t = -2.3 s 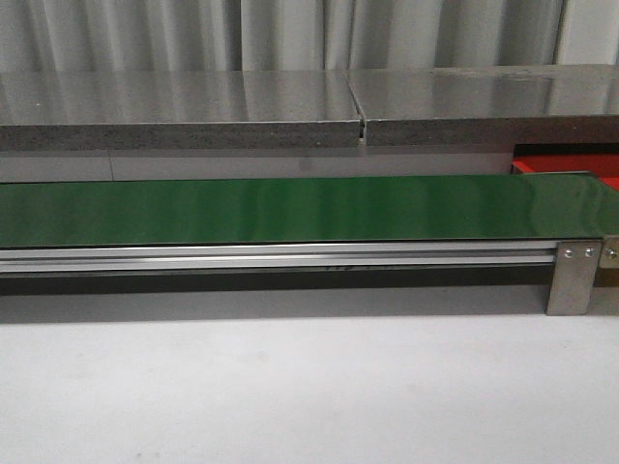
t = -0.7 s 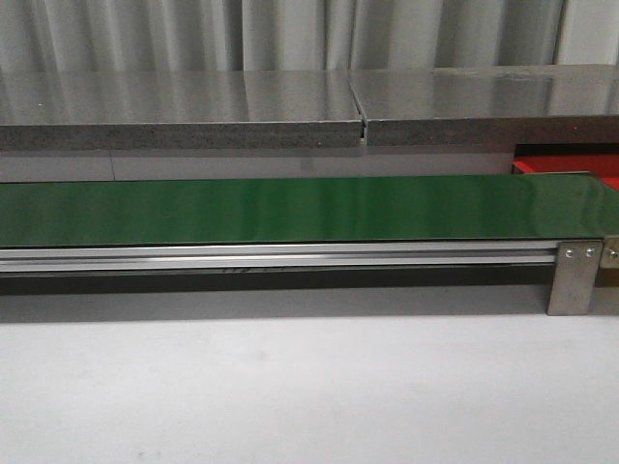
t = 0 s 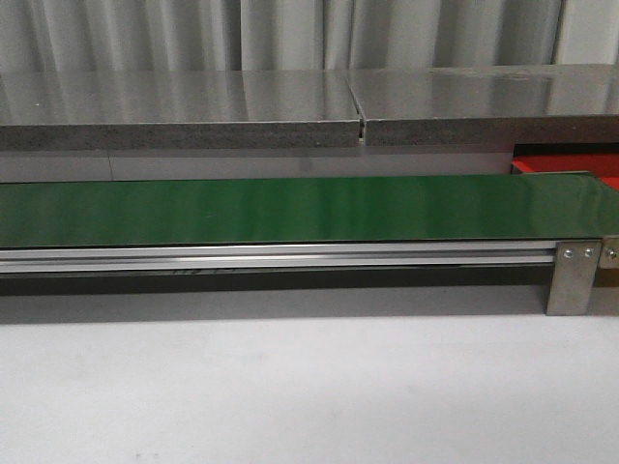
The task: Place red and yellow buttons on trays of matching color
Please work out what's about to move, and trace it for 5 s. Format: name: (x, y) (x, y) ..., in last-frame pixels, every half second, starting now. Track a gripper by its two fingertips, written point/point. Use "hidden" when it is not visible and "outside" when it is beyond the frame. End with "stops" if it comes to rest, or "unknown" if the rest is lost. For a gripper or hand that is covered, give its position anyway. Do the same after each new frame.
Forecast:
red mushroom push button: hidden hidden hidden hidden hidden hidden (2, 188) (11, 181) (34, 179) (66, 178) (97, 177)

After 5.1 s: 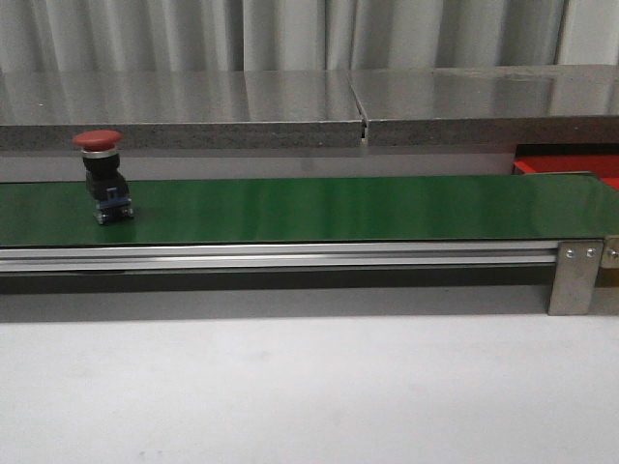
red mushroom push button: (103, 177) (131, 177) (164, 176) (195, 176) (227, 175) (260, 174) (291, 174) (324, 173) (354, 172) (384, 172) (413, 171)
yellow mushroom push button: hidden hidden hidden hidden hidden hidden hidden (3, 180) (25, 179) (48, 178) (78, 177)

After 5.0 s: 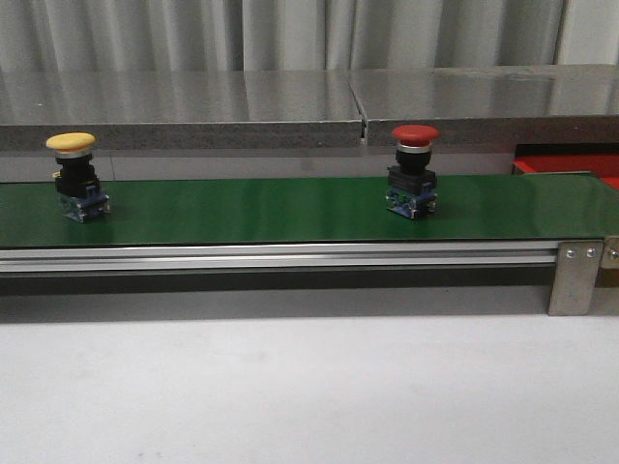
red mushroom push button: (413, 171) (442, 171) (474, 170) (508, 170) (528, 169) hidden hidden hidden hidden hidden hidden
yellow mushroom push button: (78, 177) (108, 177) (139, 176) (171, 175) (202, 175) (232, 174) (262, 173) (292, 173) (320, 172) (350, 171) (379, 171)
robot's right gripper: outside outside (617, 122)/outside (521, 125)/(584, 115) (521, 161)/(553, 155) (602, 73)/outside outside outside (616, 200)/outside outside outside

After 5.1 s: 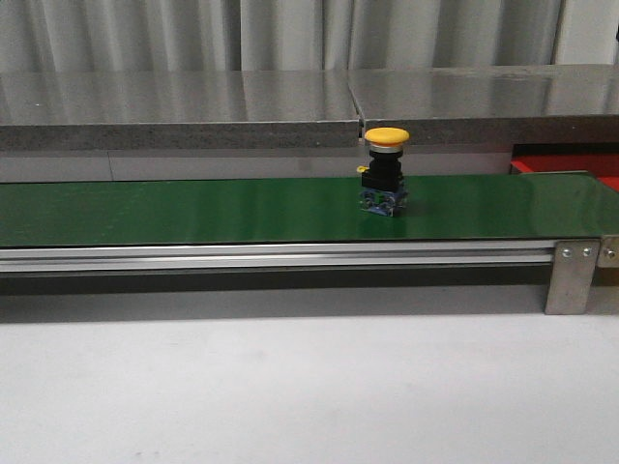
yellow mushroom push button: (385, 171) (417, 171) (447, 170) (478, 165) (518, 134) hidden hidden hidden hidden hidden hidden
robot's right gripper: outside (572, 119)/outside (475, 141)/(532, 132) (456, 166)/(506, 157) (472, 161)/(501, 156) outside outside outside outside outside outside

